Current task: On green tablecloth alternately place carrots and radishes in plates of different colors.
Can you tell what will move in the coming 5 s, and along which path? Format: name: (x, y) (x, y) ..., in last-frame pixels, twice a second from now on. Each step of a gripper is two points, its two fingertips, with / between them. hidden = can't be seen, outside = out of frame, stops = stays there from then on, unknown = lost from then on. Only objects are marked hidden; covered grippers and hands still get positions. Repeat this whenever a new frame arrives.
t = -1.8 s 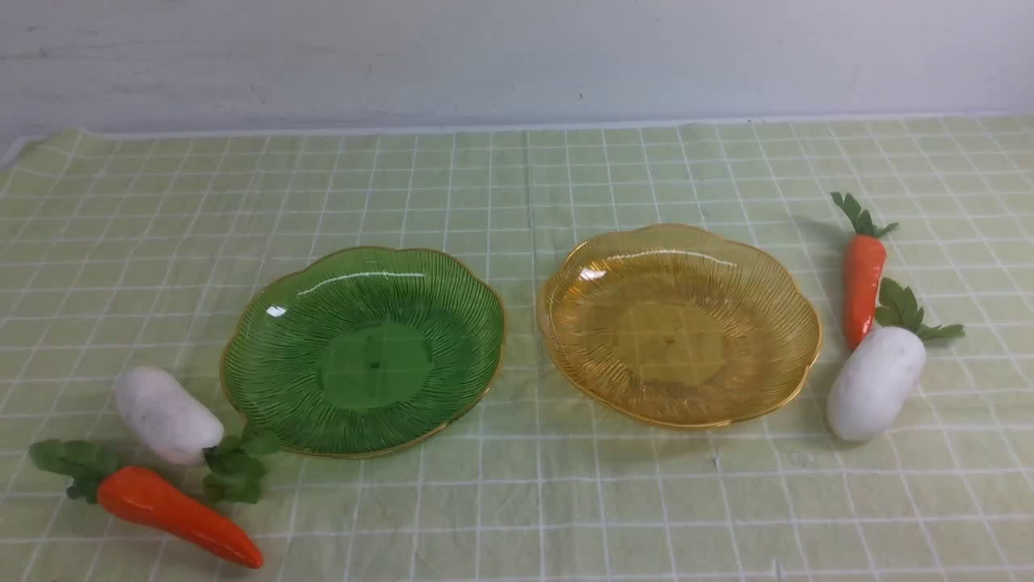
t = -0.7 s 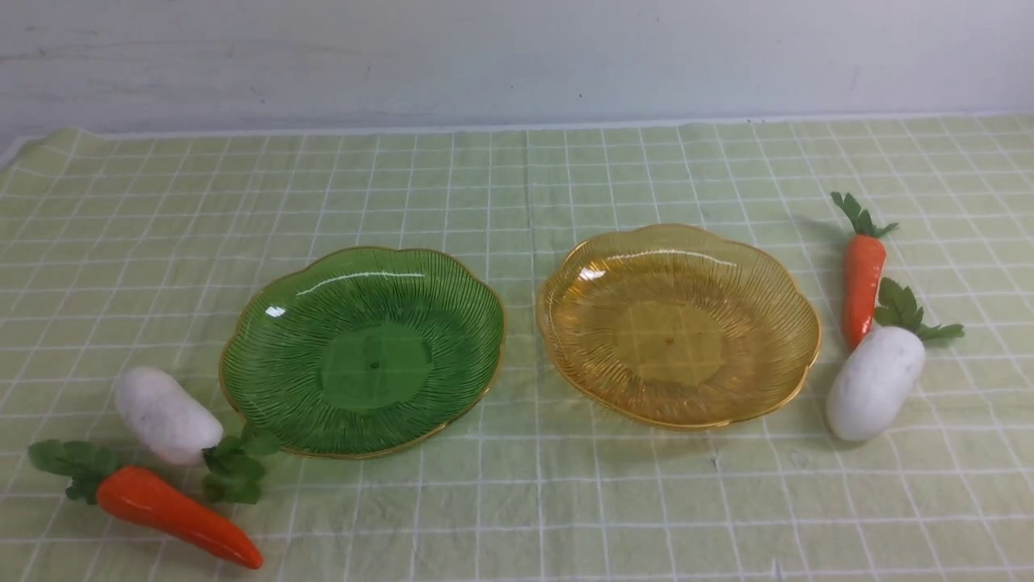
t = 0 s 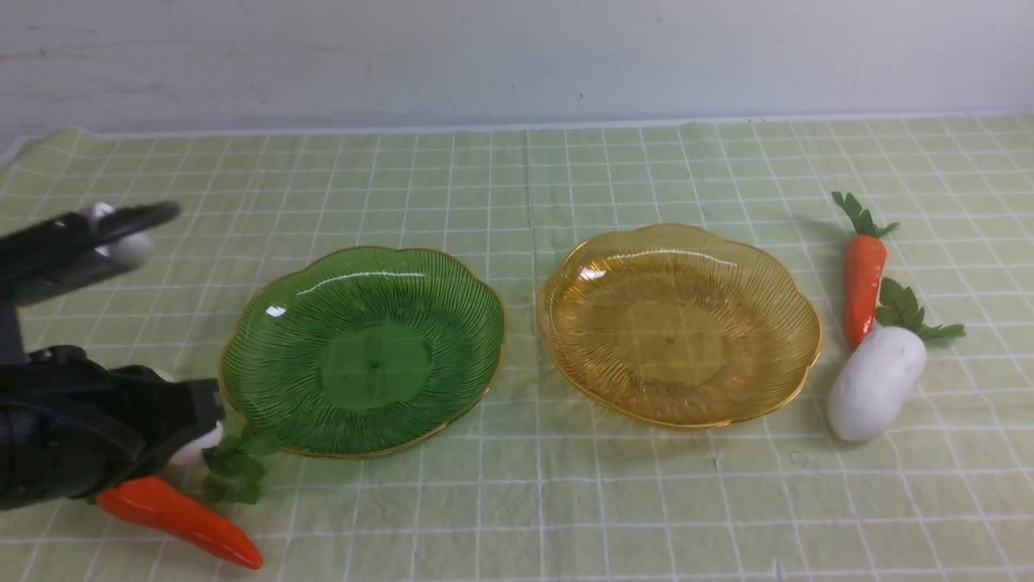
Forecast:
orange toy carrot: (150, 503) (150, 503) (139, 513) (113, 509) (261, 281) (384, 310) (420, 344) stops
white toy radish: (885, 364) (885, 364) (885, 364) (885, 364) (885, 364) (885, 364) (908, 346) (755, 252) (716, 317) stops
white toy radish: (189, 433) (189, 433) (189, 433) (189, 433) (189, 433) (189, 433) (189, 433) (189, 433) (189, 433) (137, 453) (263, 223)
robot's left gripper: (204, 405)/(204, 405) (113, 496)/(114, 495) (110, 527)/(179, 480) (115, 555)/(155, 533) (226, 235)/(263, 232) (353, 285)/(402, 285) (229, 233)/(234, 232) (101, 366)/(106, 364) (97, 425)/(180, 385) (113, 456)/(167, 434) (247, 234)/(299, 221)
robot's right gripper: outside outside (1031, 430)/(1032, 430) outside (1007, 346)/(1011, 346) (862, 354)/(937, 387) (877, 343)/(935, 365) (723, 246)/(773, 259) (709, 278)/(770, 287) (837, 214)/(910, 219) (842, 283)/(896, 297)

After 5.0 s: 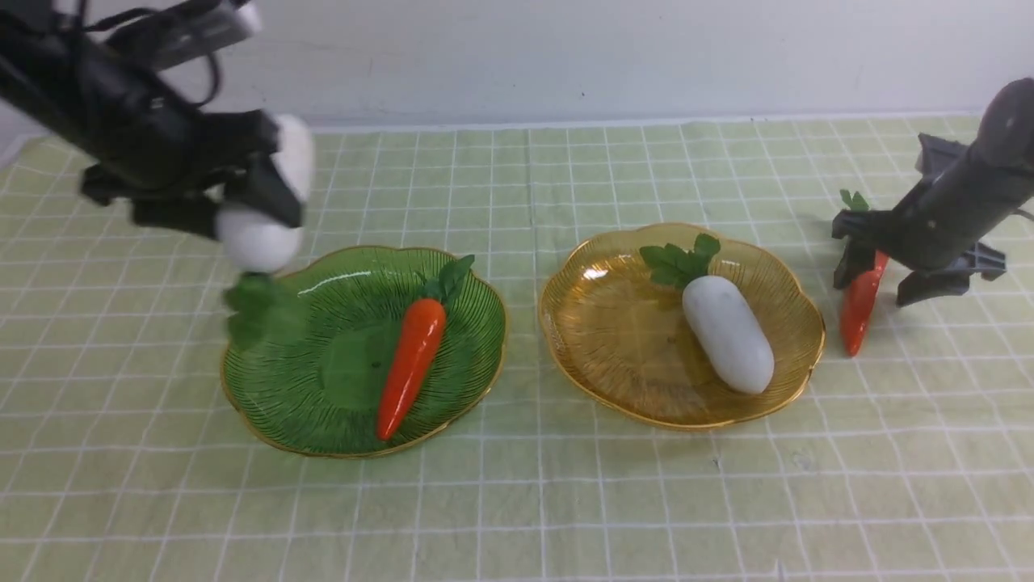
white toy radish: (263, 223) (599, 288) (631, 307) (663, 326) stops
orange toy carrot: (864, 273) (924, 131) (781, 127) (638, 124) (500, 210) (365, 319) (310, 362) stops
robot's left gripper: (247, 234)/(299, 221) (578, 288)/(625, 286) (601, 312)/(667, 299) (375, 140)/(376, 140) outside outside (45, 352)/(45, 352) (167, 367)/(167, 367) (188, 374)/(188, 374) (24, 404)/(24, 404) outside
robot's right gripper: (842, 283)/(896, 297) (909, 151)/(939, 157) (916, 100)/(946, 106) (674, 117)/(698, 123) (370, 281)/(397, 282) (323, 297)/(391, 297) outside outside outside outside outside

